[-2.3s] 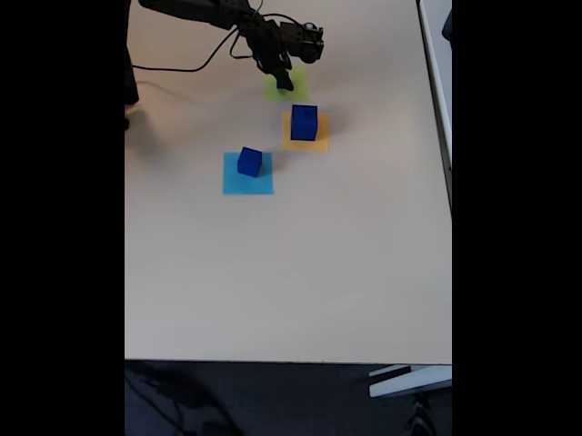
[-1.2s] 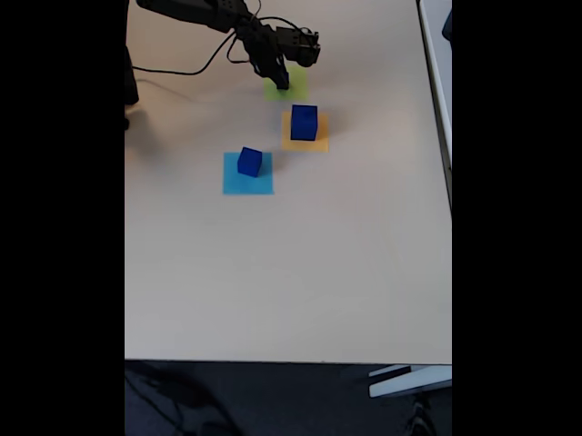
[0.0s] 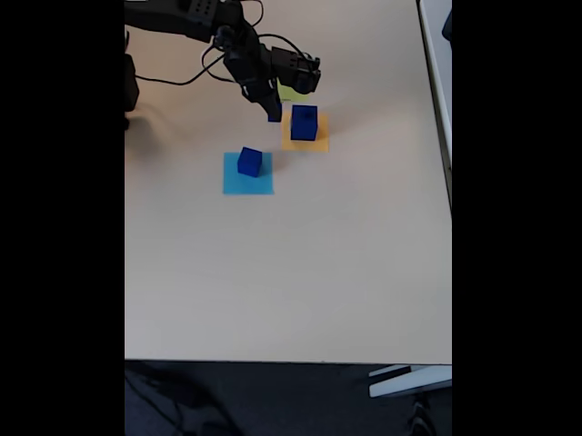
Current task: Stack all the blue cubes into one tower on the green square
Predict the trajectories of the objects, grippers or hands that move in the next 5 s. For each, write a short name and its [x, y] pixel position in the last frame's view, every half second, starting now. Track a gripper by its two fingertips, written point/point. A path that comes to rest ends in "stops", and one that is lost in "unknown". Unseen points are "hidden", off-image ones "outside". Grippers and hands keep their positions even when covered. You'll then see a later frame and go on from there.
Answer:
small blue cube: [275, 113] [265, 128] [258, 138] [253, 144] [251, 148] stops
gripper: [282, 108]/[282, 116] [274, 127]/[273, 135] [265, 138]/[264, 146] [261, 144]/[260, 152] [259, 146]/[257, 154] [259, 148]/[257, 156] stops

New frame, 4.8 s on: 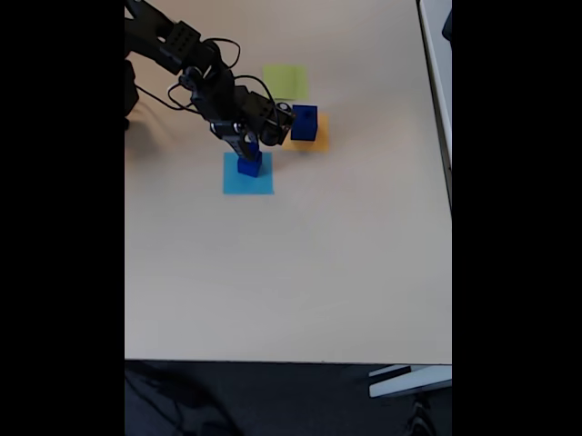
gripper: [259, 149]/[255, 158] [259, 149]/[254, 159] [258, 149]/[253, 162] [259, 150]/[252, 164] [258, 150]/[251, 165] [258, 150]/[251, 166] [257, 152]/[250, 168] [264, 147]/[258, 162] [302, 121]/[297, 142] [321, 96]/[322, 115] [329, 83]/[335, 99]

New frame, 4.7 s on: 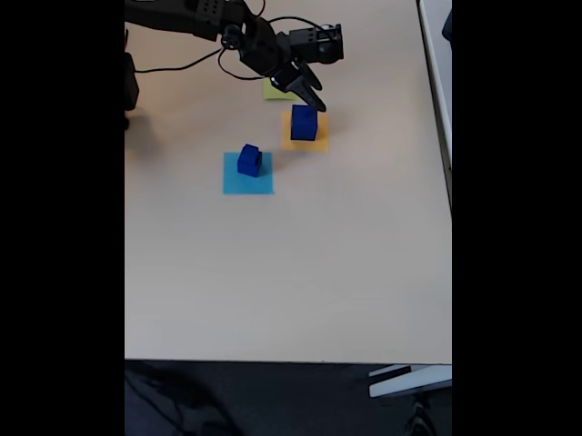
gripper: [326, 90]/[328, 108] [329, 82]/[334, 98] [323, 87]/[326, 102] [319, 88]/[322, 103] [316, 97]/[318, 111] [310, 102]/[311, 116] [310, 104]/[311, 118] [313, 103]/[315, 117] [313, 104]/[314, 117] stops

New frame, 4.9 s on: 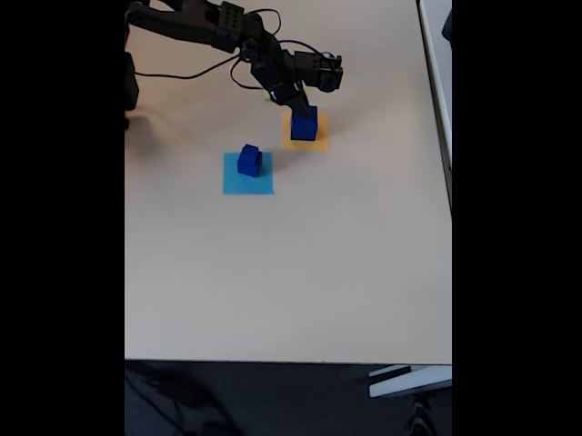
tiny blue cube: [306, 112] [305, 111] [304, 110] [300, 110] [296, 110] [284, 122] [274, 122] [266, 127] [261, 133] [257, 137] [254, 140]
gripper: [311, 107]/[312, 114] [311, 107]/[311, 111] [311, 109]/[311, 111] [307, 111]/[307, 114] [304, 106]/[305, 108] [289, 122]/[289, 125] [279, 122]/[278, 125] [271, 127]/[270, 130] [266, 132]/[265, 134] [262, 136]/[261, 139] [258, 140]/[257, 142]

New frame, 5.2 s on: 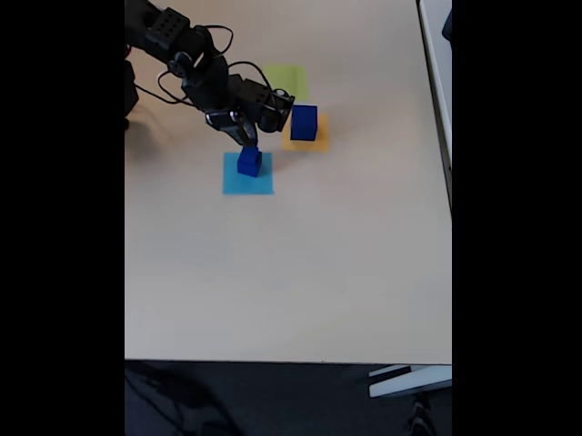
gripper: [258, 142]/[257, 144] [255, 145]/[253, 148] [254, 146]/[253, 149] [255, 146]/[254, 149] [255, 147]/[253, 150] [255, 147]/[252, 152] [260, 145]/[257, 153] [290, 118]/[287, 128] [333, 78]/[333, 97] [324, 91]/[325, 112] [318, 109]/[319, 131]

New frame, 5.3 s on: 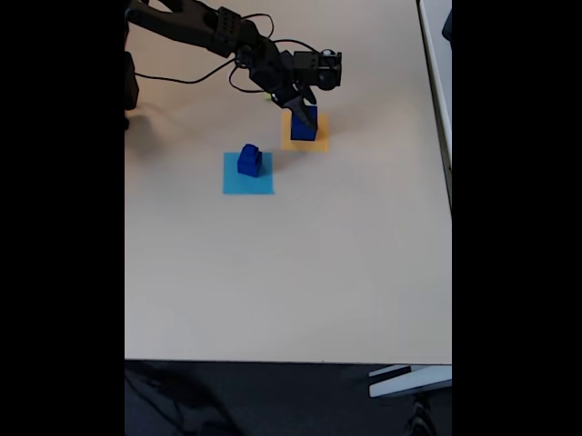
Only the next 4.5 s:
large blue cube: [304, 123] [304, 123] [304, 123] [304, 122] [304, 120] [306, 114] [306, 99] [306, 79] [293, 79] [287, 76]
gripper: [320, 104]/[321, 127] [323, 95]/[324, 122] [318, 103]/[318, 135] [315, 105]/[314, 134] [317, 106]/[317, 123] [314, 103]/[314, 120] [322, 84]/[322, 102] [320, 64]/[321, 82] [303, 67]/[303, 85] [298, 63]/[298, 81]

